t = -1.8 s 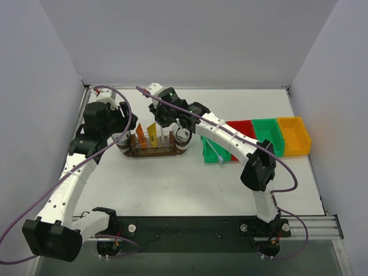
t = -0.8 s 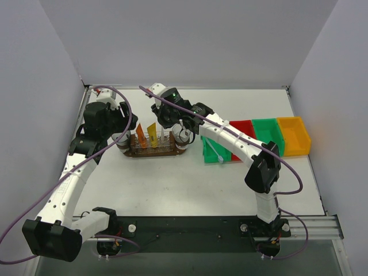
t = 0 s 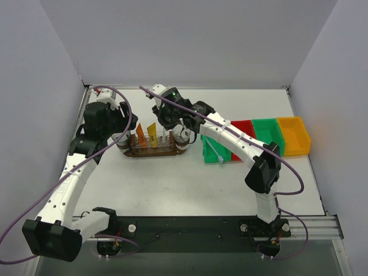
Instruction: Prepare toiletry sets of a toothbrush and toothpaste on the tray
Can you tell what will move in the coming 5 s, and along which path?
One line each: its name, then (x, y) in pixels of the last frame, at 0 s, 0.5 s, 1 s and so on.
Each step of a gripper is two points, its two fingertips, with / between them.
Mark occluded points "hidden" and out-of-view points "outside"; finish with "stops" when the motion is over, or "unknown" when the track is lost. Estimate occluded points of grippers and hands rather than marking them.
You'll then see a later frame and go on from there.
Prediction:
robot's left gripper: (125, 118)/(137, 117) (125, 118)/(137, 117) (125, 118)/(137, 117) (125, 118)/(137, 117) (125, 118)/(137, 117) (125, 118)/(137, 117) (126, 119)/(138, 118) (132, 119)/(144, 119) (135, 116)/(146, 117) stops
robot's right gripper: (161, 124)/(164, 121) (160, 125)/(163, 122) (161, 125)/(164, 123) (160, 127)/(163, 124) (158, 128)/(164, 122) (156, 130)/(167, 119) (182, 113)/(195, 108) (210, 145)/(219, 143) (212, 148)/(219, 146) (209, 150)/(216, 148) (209, 151)/(213, 150)

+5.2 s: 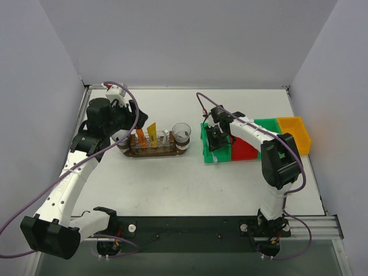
light blue toothbrush: (211, 149) (213, 148) (216, 142) (216, 142) (216, 140) (215, 138) (215, 137) (212, 132) (199, 119) (186, 118) (176, 119)
robot's left gripper: (136, 115)/(147, 116) (139, 114)/(150, 116) (161, 124)/(166, 129) (166, 135)/(170, 138) (168, 137)/(172, 140) (168, 133)/(173, 136) (167, 129)/(173, 132) (167, 127)/(173, 130) (163, 114)/(171, 118) (166, 108)/(173, 108) (170, 107)/(173, 106)
robot's right gripper: (210, 151)/(212, 150) (213, 149)/(215, 149) (216, 143)/(218, 143) (216, 143)/(218, 143) (216, 141)/(218, 141) (215, 139)/(217, 139) (215, 139)/(217, 138) (216, 136)/(218, 136) (198, 122)/(200, 122) (175, 115)/(177, 115) (170, 122)/(172, 122)

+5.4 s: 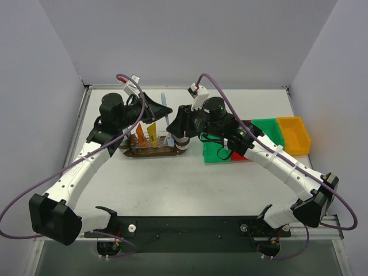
light blue toothbrush: (167, 120) (171, 135) (174, 149) (174, 148) (174, 137) (176, 113) (178, 95) (178, 95) (178, 95) (179, 94) (177, 101)
robot's left gripper: (171, 109)/(171, 109) (182, 131)/(182, 131) (184, 143)/(184, 143) (184, 142)/(184, 142) (185, 135)/(184, 138) (163, 102)/(165, 102) (160, 104)/(159, 101) (163, 103)/(161, 100) (164, 102)/(163, 100) (166, 102)/(165, 100) (161, 106)/(160, 105)
robot's right gripper: (168, 128)/(177, 125) (202, 112)/(210, 113) (182, 126)/(186, 126) (182, 128)/(184, 128) (182, 123)/(183, 123) (194, 95)/(195, 96) (201, 83)/(201, 84) (201, 83)/(202, 83) (201, 84)/(201, 85) (200, 84)/(201, 85) (200, 91)/(204, 95)

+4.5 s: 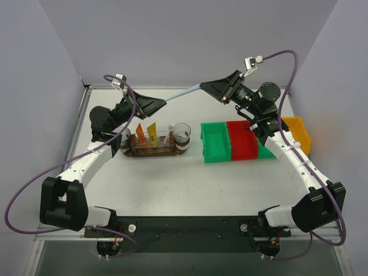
light blue toothbrush: (179, 94) (177, 101) (165, 128) (153, 142) (148, 139) (149, 135) (149, 134) (148, 136) (149, 135) stops
robot's left gripper: (166, 102)/(165, 100) (159, 107)/(159, 106) (150, 128)/(151, 128) (139, 140)/(142, 140) (135, 136)/(138, 136) (136, 133)/(139, 133) (137, 131)/(140, 131) (136, 133)/(139, 133) (136, 132)/(139, 132) (139, 133)/(142, 133) (140, 133)/(143, 133)
robot's right gripper: (200, 85)/(201, 85) (202, 91)/(206, 95) (219, 85)/(224, 90) (223, 84)/(228, 89) (222, 82)/(226, 88) (221, 80)/(225, 86) stops

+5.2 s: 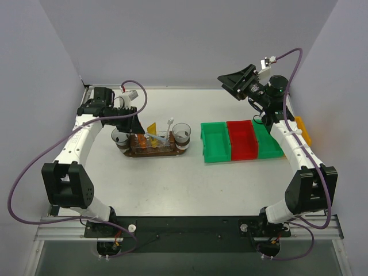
robot's left gripper: (141, 132)/(144, 132) (142, 132)/(146, 132) (144, 131)/(147, 132) (145, 132)/(148, 133) (144, 132)/(150, 133) (142, 131)/(152, 133) (142, 127)/(152, 130) (133, 114)/(144, 116) (119, 92)/(134, 93) (112, 97)/(129, 97) (113, 98)/(130, 99)
robot's right gripper: (220, 77)/(223, 84) (220, 77)/(223, 84) (220, 78)/(223, 84) (219, 78)/(223, 84) (219, 78)/(222, 85) (219, 78)/(222, 85) (218, 78)/(222, 85) (218, 80)/(223, 86) (225, 88)/(233, 92) (237, 98)/(248, 101) (238, 100)/(250, 103)

